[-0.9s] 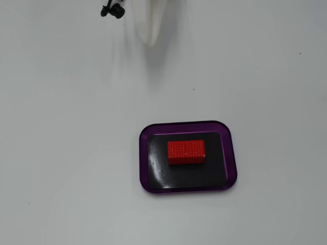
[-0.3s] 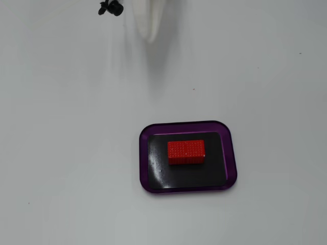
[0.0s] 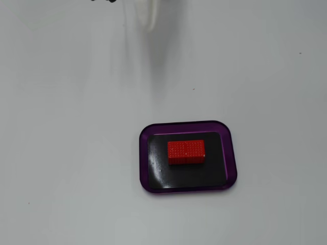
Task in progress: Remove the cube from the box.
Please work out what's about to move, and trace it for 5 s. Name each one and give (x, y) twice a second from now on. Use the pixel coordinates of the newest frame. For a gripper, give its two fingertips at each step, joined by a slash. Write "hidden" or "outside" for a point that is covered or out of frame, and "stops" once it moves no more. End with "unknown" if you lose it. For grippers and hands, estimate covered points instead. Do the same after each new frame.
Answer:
red block: (186, 152) (186, 152) (186, 152) (186, 150) (186, 148) (184, 116) (183, 85) (181, 53) (207, 53) (202, 57) (221, 100)
purple tray with black base: (188, 157) (188, 157) (188, 157) (188, 159) (188, 160) (187, 161) (187, 162) stops
white robot gripper: (144, 27)/(150, 31) (141, 63)/(151, 77) (181, 155)/(180, 131) (184, 158)/(183, 138) (188, 162)/(186, 144) (186, 130)/(185, 114) (185, 97)/(184, 85) (184, 64)/(183, 55) (213, 62)/(208, 55) (207, 65)/(203, 58) (196, 69)/(194, 61)

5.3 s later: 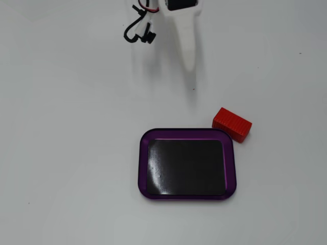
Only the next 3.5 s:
white robot gripper: (190, 70)/(188, 63) outside (161, 28)/(166, 42) (164, 35)/(168, 43) (167, 41)/(170, 44) stops

